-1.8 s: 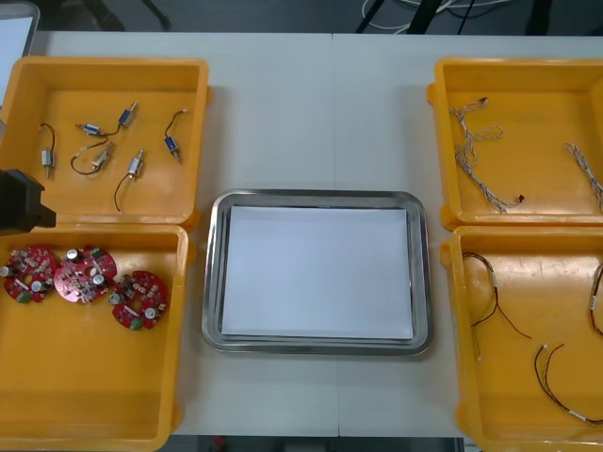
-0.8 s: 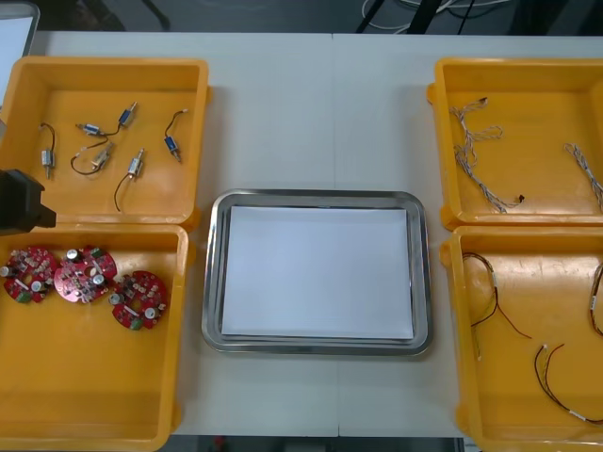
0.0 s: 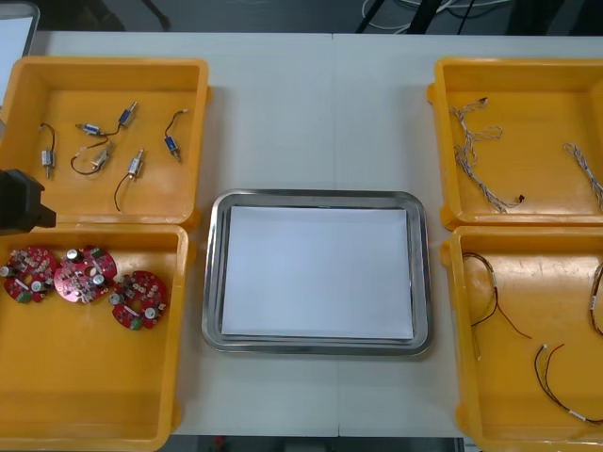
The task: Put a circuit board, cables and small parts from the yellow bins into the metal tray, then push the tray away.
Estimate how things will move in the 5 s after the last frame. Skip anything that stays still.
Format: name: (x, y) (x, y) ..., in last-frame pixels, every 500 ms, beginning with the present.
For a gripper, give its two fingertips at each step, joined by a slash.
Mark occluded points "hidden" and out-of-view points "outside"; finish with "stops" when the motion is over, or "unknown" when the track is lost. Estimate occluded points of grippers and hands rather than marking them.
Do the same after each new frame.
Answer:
robot's left gripper: (51, 223)/(13, 228) (51, 223)/(13, 228) (51, 223)/(13, 228) (51, 223)/(13, 228) (51, 223)/(13, 228) (54, 235)/(17, 242) (59, 247)/(23, 254) (46, 269)/(14, 264) (38, 281)/(8, 271) (46, 287)/(18, 273) (39, 298)/(12, 285)
robot's right gripper: outside outside outside outside outside outside outside (570, 316)/outside (545, 339)/(579, 345) (529, 349)/(560, 356) (527, 348)/(557, 354)

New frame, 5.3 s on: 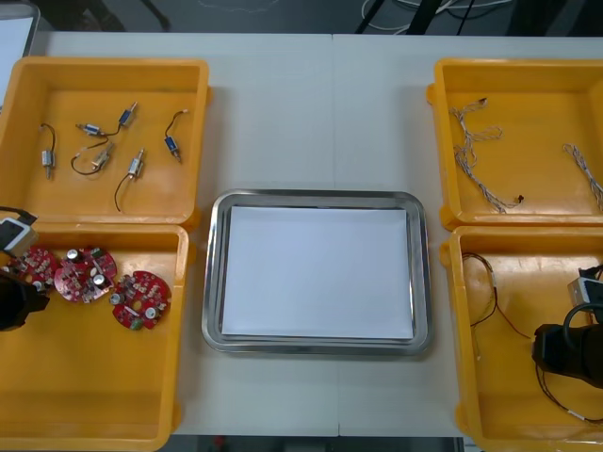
multicoloured cable with white label: (571, 397) (578, 397) (580, 381) (571, 349) (564, 332) (558, 332) stops
robot's left gripper: (47, 301)/(21, 288) (51, 294)/(25, 281) (55, 289)/(30, 276) (53, 289)/(28, 276) (41, 284)/(35, 281) (41, 284)/(35, 281) (45, 291)/(44, 291) (52, 302)/(51, 302) (53, 303)/(40, 294) (49, 300)/(23, 284) (45, 297)/(19, 287)
robot's right gripper: (536, 350)/(547, 352) (541, 350)/(542, 350) (555, 332)/(555, 333) (548, 297)/(548, 297) (543, 279)/(546, 280) (530, 277)/(560, 284) (537, 275)/(567, 281) (562, 299)/(593, 297) (561, 320)/(590, 309) (546, 331)/(573, 316) (538, 337)/(564, 323)

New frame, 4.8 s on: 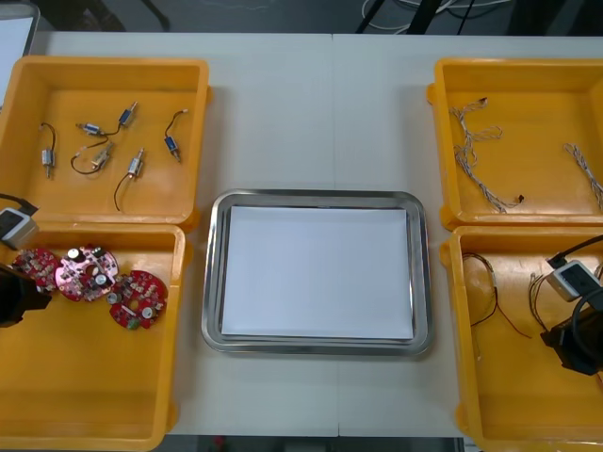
round red circuit board: (33, 275) (33, 275) (33, 275) (33, 275) (36, 277) (43, 282) (51, 287) (57, 296) (57, 319) (64, 336) (71, 340)
multicoloured cable with white label: (558, 332) (558, 332) (558, 332) (560, 334) (571, 336) (583, 310) (594, 285) (588, 265) (515, 267) (476, 268) (463, 267)
robot's left gripper: (48, 300)/(22, 288) (43, 293)/(16, 284) (61, 290)/(36, 281) (64, 294)/(39, 285) (59, 294)/(46, 289) (56, 293)/(48, 290) (53, 295)/(45, 292) (73, 315)/(66, 310) (76, 349)/(69, 344) (85, 359)/(79, 354) (86, 359)/(79, 353)
robot's right gripper: (543, 336)/(568, 321) (534, 342)/(558, 328) (541, 339)/(552, 332) (545, 336)/(546, 335) (564, 336)/(565, 336) outside outside (591, 275)/(592, 274) (510, 272)/(510, 271) (473, 275)/(473, 274) (460, 276)/(460, 275)

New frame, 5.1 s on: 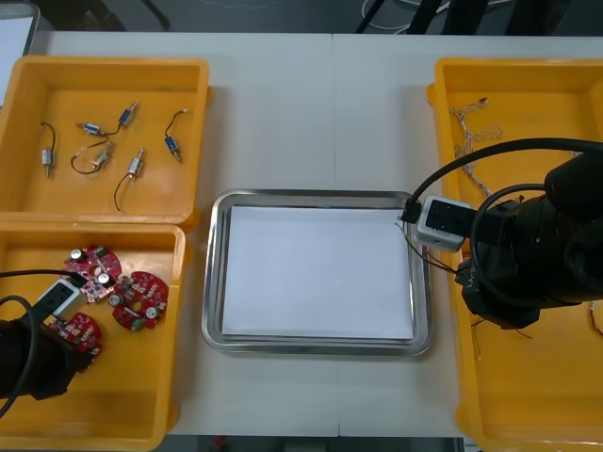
robot's left gripper: (90, 359)/(77, 349) (96, 349)/(74, 333) (83, 336)/(61, 318) (74, 352)/(51, 333) (69, 369)/(45, 350) (71, 374)/(47, 355) (79, 374)/(56, 355) (87, 370)/(65, 351) (85, 369)/(63, 350) (84, 372)/(62, 352) (75, 360)/(73, 358)

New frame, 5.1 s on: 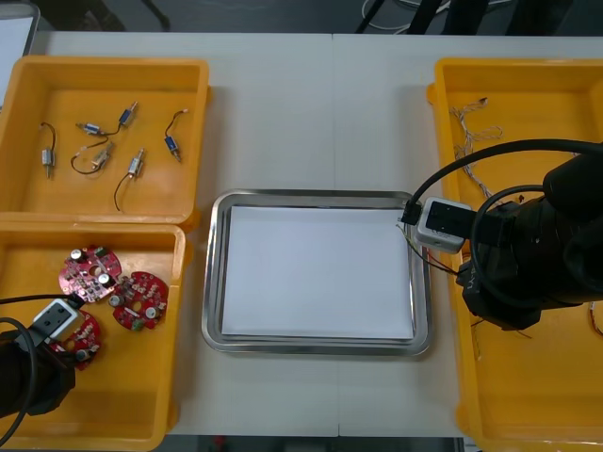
round red circuit board: (73, 340) (66, 340) (24, 306) (69, 288) (113, 269) (181, 266) (234, 273) (252, 285) (258, 294) stops
multicoloured cable with white label: (463, 268) (463, 269) (463, 269) (463, 269) (463, 269) (463, 269) (463, 269) (463, 269) (463, 269) (463, 269) (452, 274)
robot's left gripper: (75, 360)/(73, 358) (68, 361)/(66, 359) (24, 328)/(22, 326) (20, 321)/(18, 319) (103, 290)/(101, 288) (179, 288)/(177, 286) (239, 293)/(236, 291) (259, 302)/(256, 301) (264, 313)/(261, 311) (283, 317)/(253, 306) (282, 308)/(251, 298)

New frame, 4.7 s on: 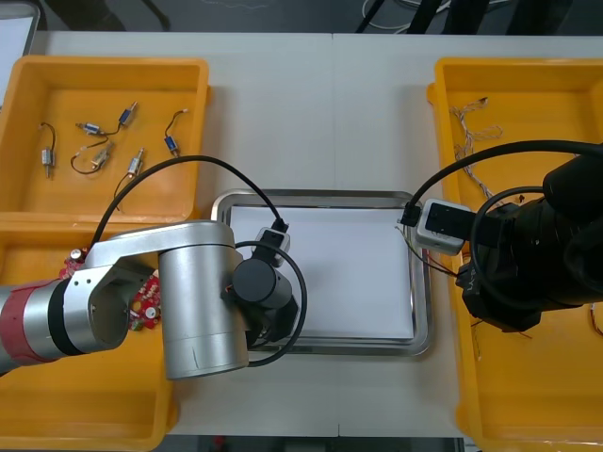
multicoloured cable with white label: (463, 269) (445, 278) (401, 295) (365, 307) (359, 303) stops
robot's left gripper: (283, 315)/(253, 304) (272, 291)/(240, 283) (207, 241)/(171, 240) (154, 195)/(118, 197) (122, 166)/(88, 174) (95, 155)/(63, 163) (67, 129)/(37, 141) (48, 128)/(20, 141) (58, 149)/(31, 161) (60, 152)/(33, 162) (61, 160)/(34, 170)
robot's right gripper: (460, 280)/(461, 278) (441, 290)/(441, 289) (397, 307)/(397, 305) (369, 308)/(369, 307) (356, 312)/(356, 311) (351, 322)/(353, 302) (343, 328)/(346, 296) (391, 293)/(397, 258) (404, 221)/(421, 188) (493, 152)/(521, 130) (584, 126)/outside

